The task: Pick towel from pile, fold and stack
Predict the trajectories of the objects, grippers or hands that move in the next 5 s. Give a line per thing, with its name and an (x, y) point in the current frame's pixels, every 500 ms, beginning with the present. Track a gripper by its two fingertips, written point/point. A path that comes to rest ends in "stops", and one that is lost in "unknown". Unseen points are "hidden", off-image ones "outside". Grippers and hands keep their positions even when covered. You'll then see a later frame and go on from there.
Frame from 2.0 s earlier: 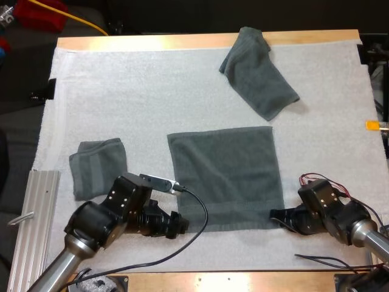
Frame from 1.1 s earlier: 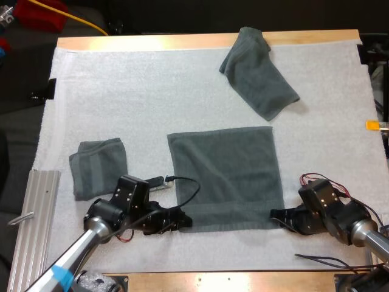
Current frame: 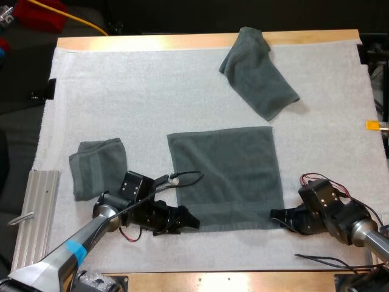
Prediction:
gray towel: (226, 179) (226, 179) (226, 179) (226, 181) (224, 189) (219, 202) (218, 197) (219, 188) (219, 182) (219, 178) (219, 176)
robot's left gripper: (186, 231)/(203, 221) (187, 230)/(203, 221) (190, 226)/(192, 225) (188, 227)/(189, 226) (178, 232)/(179, 232) (172, 247)/(172, 247) (180, 238)/(181, 238) (188, 207)/(189, 207) (174, 180)/(175, 180) (177, 176)/(177, 176) (176, 170)/(176, 170)
robot's right gripper: (285, 220)/(286, 220) (285, 220)/(286, 220) (285, 220)/(286, 220) (283, 222)/(284, 222) (282, 227)/(282, 227) (277, 234)/(278, 233) (273, 217)/(274, 216) (270, 194)/(271, 194) (265, 170)/(266, 170) (264, 160)/(265, 160) (268, 155)/(269, 155)

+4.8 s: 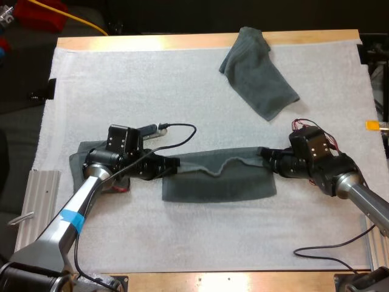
robot's left gripper: (178, 165)/(178, 165) (174, 171)/(175, 171) (166, 171)/(186, 163) (167, 149)/(187, 144) (160, 163)/(180, 162) (152, 178)/(172, 180) (154, 183)/(174, 185) (153, 185)/(173, 187) (153, 187)/(173, 188) (153, 191)/(173, 191) (153, 191)/(173, 191)
robot's right gripper: (268, 158)/(269, 158) (267, 157)/(267, 157) (259, 151)/(270, 151) (247, 144)/(270, 143) (257, 156)/(281, 151) (265, 169)/(290, 161) (280, 164)/(307, 159) (302, 153)/(322, 154) (293, 159)/(309, 160) (288, 170)/(302, 172) (269, 169)/(284, 170)

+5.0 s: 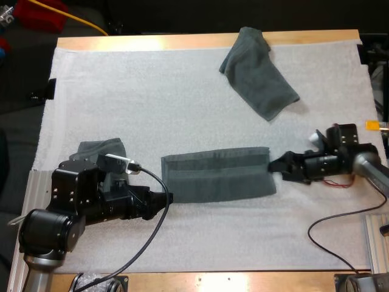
gray towel: (219, 176) (219, 176) (219, 176) (223, 177) (246, 178) (270, 182) (260, 183) (251, 181) (245, 182) stops
robot's left gripper: (153, 191)/(173, 191) (152, 193)/(173, 194) (152, 193)/(173, 194) (152, 193)/(173, 194) (156, 196)/(175, 196) stops
robot's right gripper: (269, 169)/(284, 170) (251, 173)/(265, 173) (247, 178)/(260, 177) (263, 177)/(264, 177) (296, 179)/(297, 178) (315, 181)/(317, 180) (280, 177)/(281, 177) (255, 175)/(256, 175) (242, 180)/(243, 179) (238, 183)/(239, 183) (217, 176)/(231, 175)

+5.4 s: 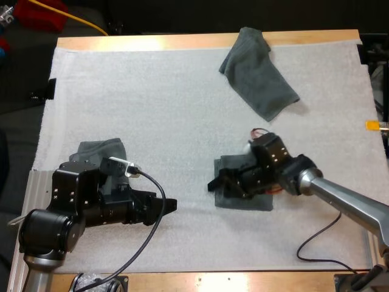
robot's left gripper: (159, 197)/(177, 198) (159, 197)/(177, 198) (159, 197)/(177, 199) (161, 188)/(180, 191) (169, 174)/(188, 170) (180, 175)/(199, 167) (192, 179)/(211, 171) (195, 180)/(213, 171) (206, 184)/(224, 175) (220, 186)/(239, 176) (234, 190)/(253, 179)
robot's right gripper: (210, 186)/(225, 185) (209, 183)/(225, 180) (228, 179)/(252, 169) (246, 183)/(273, 170) (249, 187)/(276, 174) stops

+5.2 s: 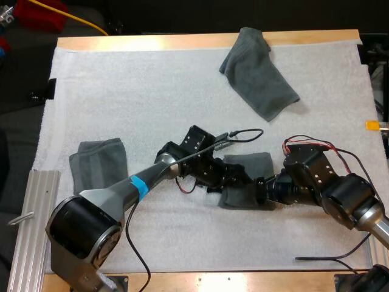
gray towel: (247, 182) (250, 182) (211, 170) (164, 158) (132, 157) (115, 158) (106, 158) (103, 161) (99, 166) (97, 169) (97, 169)
robot's left gripper: (240, 192)/(259, 182) (248, 188)/(249, 187) (213, 170)/(214, 170) (161, 148)/(162, 148) (131, 156)/(132, 155) (118, 156)/(119, 156) (102, 154)/(104, 154) (89, 163)/(97, 162) (59, 164)/(85, 160) (85, 148)/(110, 142) (87, 143)/(113, 136)
robot's right gripper: (249, 187)/(276, 175) (249, 187)/(276, 175) (238, 187)/(263, 174) (235, 185)/(259, 172) (234, 185)/(258, 172) (234, 185)/(258, 172) (234, 185)/(258, 172) (235, 185)/(258, 173) (235, 186)/(259, 173) (234, 186)/(258, 174) (229, 182)/(251, 168)

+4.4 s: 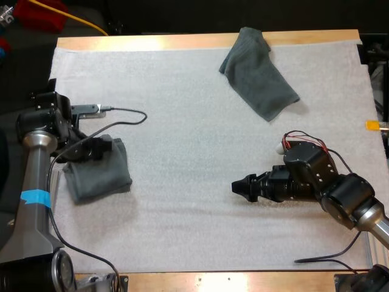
robot's left gripper: (81, 151)/(106, 144) (86, 141)/(113, 134) (90, 150)/(116, 142) (91, 151)/(116, 144) (80, 142)/(108, 134) (79, 157)/(108, 149) (89, 177)/(116, 169) (94, 183)/(120, 175) (84, 160)/(111, 151) (94, 147)/(121, 141) (100, 147)/(129, 145)
robot's right gripper: (235, 186)/(259, 173) (230, 183)/(252, 169) (228, 181)/(250, 167) (228, 180)/(250, 166) (227, 180)/(249, 166) (226, 182)/(247, 168) (225, 184)/(246, 170) (219, 192)/(239, 176) (219, 192)/(239, 175) (226, 180)/(249, 165) (282, 156)/(310, 150)

